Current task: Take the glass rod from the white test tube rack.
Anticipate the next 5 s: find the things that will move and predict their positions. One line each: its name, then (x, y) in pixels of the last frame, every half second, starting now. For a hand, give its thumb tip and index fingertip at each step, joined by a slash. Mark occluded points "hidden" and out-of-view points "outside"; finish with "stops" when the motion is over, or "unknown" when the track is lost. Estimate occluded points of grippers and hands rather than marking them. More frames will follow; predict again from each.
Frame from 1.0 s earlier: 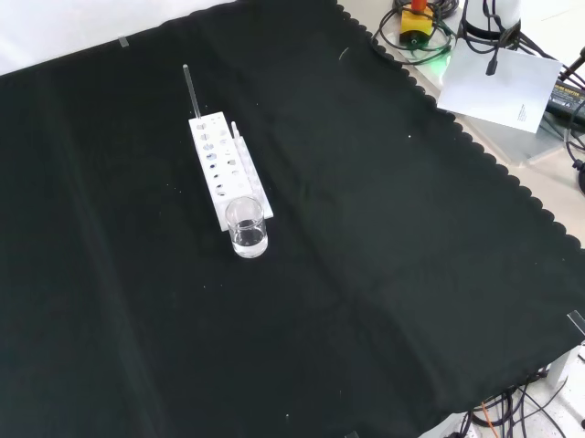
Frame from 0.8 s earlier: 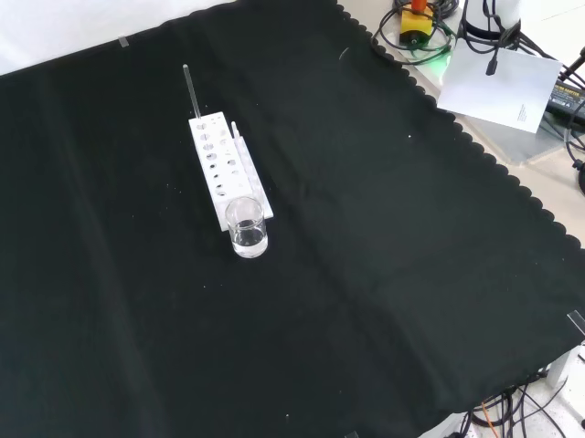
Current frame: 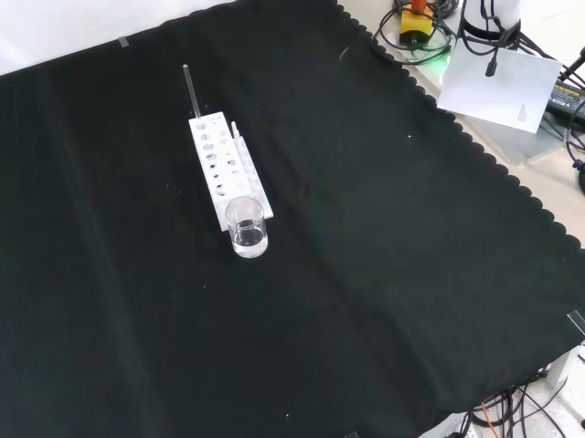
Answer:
white five-fingered robot hand: outside outside outside outside (208, 33)/(138, 20) (210, 49)/(145, 41) (211, 67)/(152, 65) (210, 75)/(160, 77) (207, 76)/(169, 79) (204, 78)/(173, 82) (196, 80)/(180, 82)

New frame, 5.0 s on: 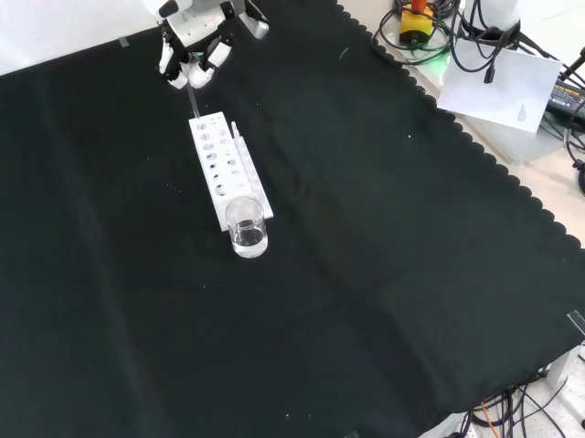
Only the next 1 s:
clear glass rod: (195, 105) (198, 96) (202, 75)
white five-fingered robot hand: (196, 80)/(180, 82) (203, 68)/(187, 71) (211, 37)/(195, 38)

